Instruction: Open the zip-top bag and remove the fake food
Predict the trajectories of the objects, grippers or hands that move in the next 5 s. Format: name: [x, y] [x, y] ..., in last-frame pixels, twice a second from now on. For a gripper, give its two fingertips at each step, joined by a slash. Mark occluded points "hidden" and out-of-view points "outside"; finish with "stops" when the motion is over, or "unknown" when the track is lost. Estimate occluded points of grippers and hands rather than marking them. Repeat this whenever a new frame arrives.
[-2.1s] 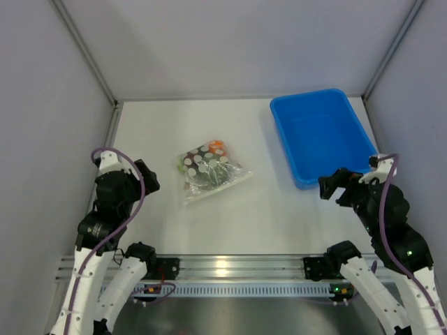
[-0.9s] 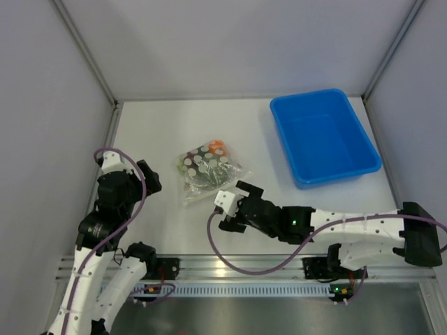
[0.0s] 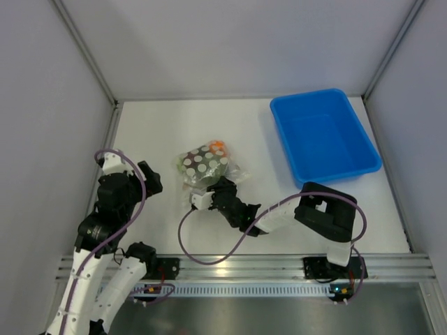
clear polka-dot zip-top bag: [209, 170] [211, 178] [225, 194] [237, 192] [241, 192] [243, 189] [248, 190] [249, 189] [247, 192] [237, 200] [230, 205]
green netted melon: [212, 168] [214, 177] [232, 196] [250, 193] [252, 193] [254, 191] [257, 190] [258, 189] [258, 192] [249, 200] [240, 207]
dark red fruit: [191, 158] [190, 158] hidden [217, 192] [221, 190] [224, 189] [229, 191] [230, 189] [229, 192] [219, 198] [212, 201]
bright green apple: [184, 165] [192, 184] [210, 217] [215, 210] [216, 209] [219, 207] [225, 209] [226, 207] [224, 209] [210, 214] [200, 216]
orange fruit: [217, 149] [218, 150] hidden hidden hidden hidden hidden hidden hidden hidden [232, 220]
dark green avocado: [195, 172] [201, 185] [222, 211] [231, 206] [232, 207] [235, 206] [241, 205] [242, 204] [240, 207] [227, 214] [215, 219]
robot's left gripper: [132, 184]/[157, 175] [133, 184]/[158, 175] [144, 181]/[169, 178] [188, 173]/[199, 187] [193, 169]/[200, 193] [218, 177]/[219, 194] [231, 186]/[231, 190] [226, 183]/[226, 186] [228, 184]/[228, 184] [230, 181]/[230, 181] [234, 184]/[234, 184]
robot's right gripper: [220, 181]/[221, 177] [219, 173]/[219, 173] [233, 176]/[233, 175] [261, 175]/[261, 174] [266, 173]/[266, 173] [262, 175]/[262, 174] [266, 171]/[266, 171] [268, 173]/[269, 172] [267, 175]/[268, 174] [269, 183]/[271, 180] [248, 200]/[251, 184]

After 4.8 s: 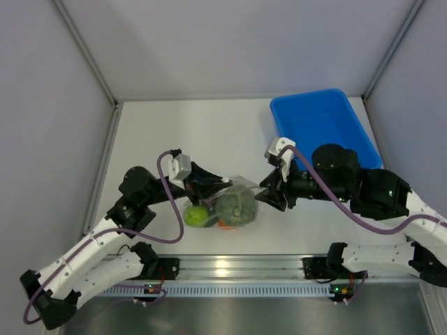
clear polka-dot zip-top bag: [225, 204] [236, 207] [243, 208] [240, 209] [235, 198] [229, 185] [225, 181] [233, 182] [238, 183] [240, 186] [242, 187]
green netted melon: [236, 206] [247, 209] [253, 209] [248, 211] [242, 202] [236, 189] [228, 184] [232, 186] [239, 188] stops
dark red fruit: [207, 200] [220, 204] [226, 202] [224, 199] [219, 187] [214, 173] [212, 168] hidden hidden hidden hidden
bright green apple: [196, 215] [207, 218] [214, 215] [209, 207] [204, 196] [201, 185] [198, 177] hidden hidden hidden hidden
orange fruit: [227, 219] [240, 222] [249, 222] [245, 222] [241, 215] [238, 206] [231, 205] [227, 201] stops
dark green avocado: [210, 218] [222, 221] [229, 218] [222, 213] [218, 203] [215, 191] [212, 186] hidden [216, 181] stops
robot's left gripper: [232, 181]/[232, 181] [237, 186]/[237, 186] [238, 187]/[238, 187] [238, 186]/[238, 186] [234, 178]/[234, 178] [214, 154]/[214, 154] [204, 144]/[204, 144] [227, 155]/[227, 155] [235, 162]/[235, 162] [236, 165]/[236, 165] [238, 165]/[238, 165]
robot's right gripper: [256, 195]/[260, 184] [241, 196]/[242, 178] [228, 186]/[230, 175] [229, 183]/[229, 181] [238, 176]/[239, 174] [258, 180]/[258, 178] [269, 198]/[269, 197] [263, 204]/[264, 202] [264, 207]/[272, 198] [268, 186]/[277, 180] [257, 180]/[265, 174]

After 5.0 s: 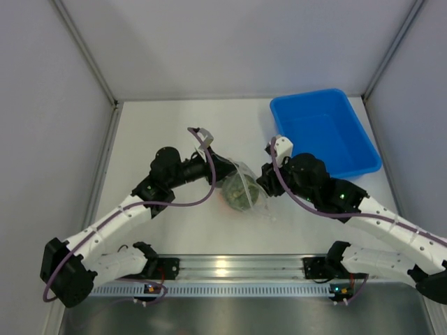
clear polka-dot zip-top bag: [242, 187] [240, 179] [243, 175] [243, 176] [246, 179] [249, 178] [250, 177] [250, 178] [249, 179] stops
green netted melon: [240, 191] [242, 186] [243, 177] [244, 177] [249, 181] stops
bright green apple: hidden [211, 166] [252, 163] [256, 164] [258, 167] [257, 168] [252, 167] stops
orange fruit: [230, 199] [230, 198] [228, 191] [228, 189] [234, 197] stops
robot's left gripper: [238, 165]/[238, 165] [243, 151]/[243, 151] [237, 140]/[248, 144] [241, 151]/[256, 160] [246, 156]/[253, 161] [236, 149]/[236, 149] [234, 154]/[234, 154] [241, 155]/[241, 155] [242, 156]/[242, 156] [244, 158]/[244, 158] [245, 160]/[245, 160]
robot's right gripper: [258, 179]/[264, 174] [261, 172]/[262, 172] [261, 169]/[262, 169] [260, 167]/[261, 167] [264, 167]/[264, 167] [275, 174]/[276, 174] [279, 178]/[281, 178] [272, 168]/[277, 167] [262, 168]/[268, 163] [267, 168]/[273, 161] [264, 170]/[267, 165]

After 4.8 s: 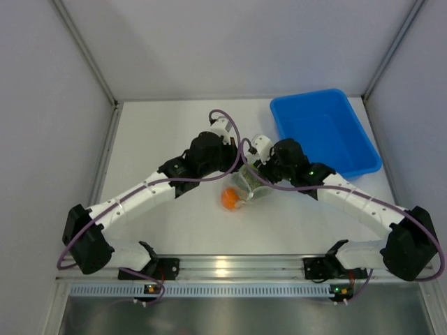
clear polka-dot zip-top bag: [247, 181] [247, 182] [246, 181] [245, 179] [235, 172] [220, 166] [206, 167] [210, 172] [211, 172] [212, 175] [213, 180]
green netted melon: [250, 181] [249, 180] [249, 177] [254, 169] [277, 140] [303, 121] [312, 124] [313, 129] [322, 137] [323, 141] [323, 141]
dark red fruit: hidden hidden hidden hidden hidden [226, 171] [212, 173] [219, 177] [216, 176] [219, 178] [223, 179]
bright green apple: [251, 170] hidden hidden hidden [236, 164] [225, 163] [203, 163] [211, 167] [207, 166] [210, 169] [213, 172]
orange fruit: [231, 198] [231, 198] [229, 197] [228, 196] [225, 195] [218, 195] [193, 196] [197, 200] [194, 199] [198, 202] [204, 204]
dark green avocado: hidden hidden hidden [241, 181] [235, 179] [223, 177] [200, 178] [207, 182] [202, 181] [205, 182] [210, 184]
robot's left gripper: [246, 160]/[246, 160] [245, 159]/[245, 159] [245, 159]/[245, 159] [239, 157]/[239, 157] [217, 153]/[217, 153] [188, 152]/[188, 152] [189, 148]/[189, 148] [192, 150]/[192, 150] [196, 150]/[196, 150] [201, 155]/[201, 155] [202, 159]/[202, 159]
robot's right gripper: [264, 171]/[270, 163] [267, 170]/[268, 168] [266, 167]/[267, 166] [274, 162]/[275, 161] [298, 143]/[300, 143] [329, 121]/[330, 121] [321, 122]/[324, 121] [317, 115]/[329, 113] [282, 134]/[293, 134] [233, 161]/[240, 159] [207, 156]/[212, 155]

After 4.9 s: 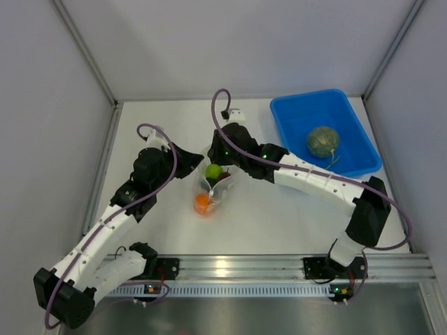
bright green apple: [214, 172] [209, 173] [206, 172] [205, 172] [205, 173] [205, 175] [205, 177] [207, 177] [210, 176] [213, 174] [213, 174]
robot's left gripper: [202, 156]/[202, 156] [194, 161]/[194, 161] [191, 160]/[191, 160] [191, 162]/[191, 162] [192, 165]/[192, 165] stops
robot's right gripper: [208, 154]/[213, 154] [205, 168]/[211, 168] [210, 171]/[219, 170] [215, 169]/[225, 169] [212, 178]/[225, 177] [210, 179]/[223, 179] [211, 184]/[226, 183] [214, 186]/[228, 185] [207, 176]/[222, 174] [207, 163]/[223, 159] [292, 119]/[310, 122]

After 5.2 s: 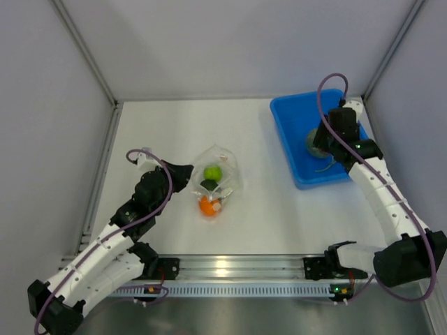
clear polka-dot zip-top bag: [216, 180] [216, 179] [216, 179] [216, 179] [213, 179] [213, 180] [211, 182] [208, 185] stops
dark red fruit: hidden [318, 167] [309, 171] hidden hidden [307, 172] [307, 172] [307, 172] hidden hidden [307, 172]
robot's right gripper: [319, 139]/[335, 144] [312, 164]/[327, 167] [307, 154]/[328, 159] [259, 155]/[273, 154] [212, 161]/[223, 159] [205, 169]/[212, 168] [206, 174]/[212, 173] [205, 184]/[215, 183] [201, 187]/[214, 185] [202, 195]/[216, 192] [204, 188]/[218, 184]

